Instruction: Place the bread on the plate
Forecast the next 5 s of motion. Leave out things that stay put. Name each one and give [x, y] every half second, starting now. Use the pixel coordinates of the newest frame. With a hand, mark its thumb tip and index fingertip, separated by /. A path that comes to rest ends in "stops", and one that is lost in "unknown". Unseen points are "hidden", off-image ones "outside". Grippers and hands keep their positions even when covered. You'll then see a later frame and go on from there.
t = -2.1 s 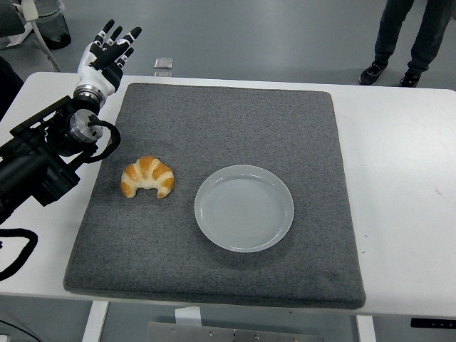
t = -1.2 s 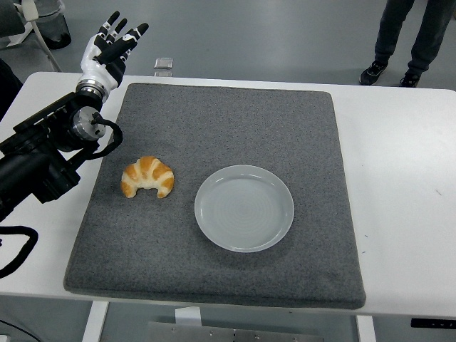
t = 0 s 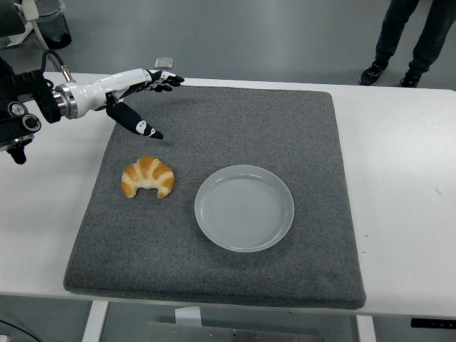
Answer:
croissant bread: [147, 176] [147, 176] [147, 176] [147, 176] [147, 176] [147, 176] [147, 170] [149, 156] [158, 123] [169, 82] [174, 63]
black and white robot hand: [162, 138]/[183, 80] [141, 177]/[179, 128] [140, 191]/[181, 148] [144, 193]/[186, 153] [148, 194]/[186, 161] [148, 194]/[177, 175] [153, 183]/[175, 174] [156, 169]/[177, 160] [166, 136]/[187, 127] [177, 96]/[200, 86] [182, 78]/[205, 67]

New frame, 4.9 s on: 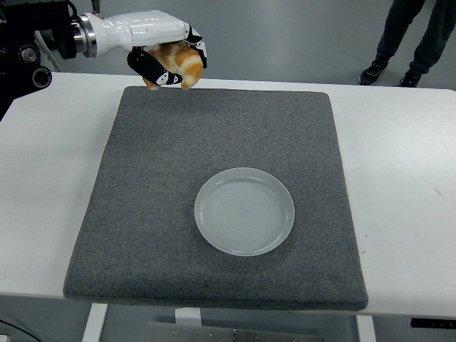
croissant bread: [174, 64] [174, 61] [174, 60] [181, 58] [220, 65] [265, 74] [308, 106] [319, 151] [300, 183] [267, 206] [250, 211]
black and white robot hand: [182, 79]/[205, 68] [182, 76]/[206, 65] [182, 75]/[206, 63] [190, 73]/[214, 62] [228, 81]/[254, 70] [273, 90]/[301, 80] [313, 124]/[344, 117] [323, 169]/[355, 166] [304, 200]/[333, 198] [270, 219]/[295, 218] [253, 223]/[276, 223]

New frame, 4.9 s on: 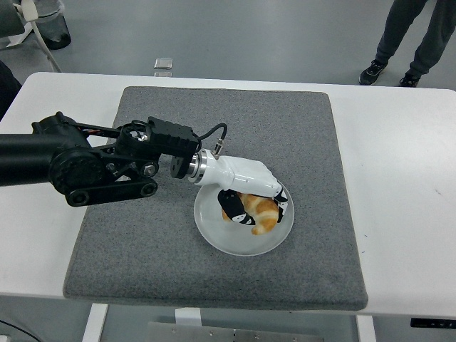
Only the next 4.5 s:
croissant bread: [252, 211] [240, 213] stops
black and white robot hand: [255, 223]/[279, 222] [243, 225]/[266, 224] [243, 224]/[265, 223] [238, 228]/[287, 211] [252, 216]/[314, 184] [276, 171]/[333, 121] [277, 109]/[314, 44] [255, 39]/[265, 0] [203, 5]/[201, 0] [163, 12]/[172, 1]

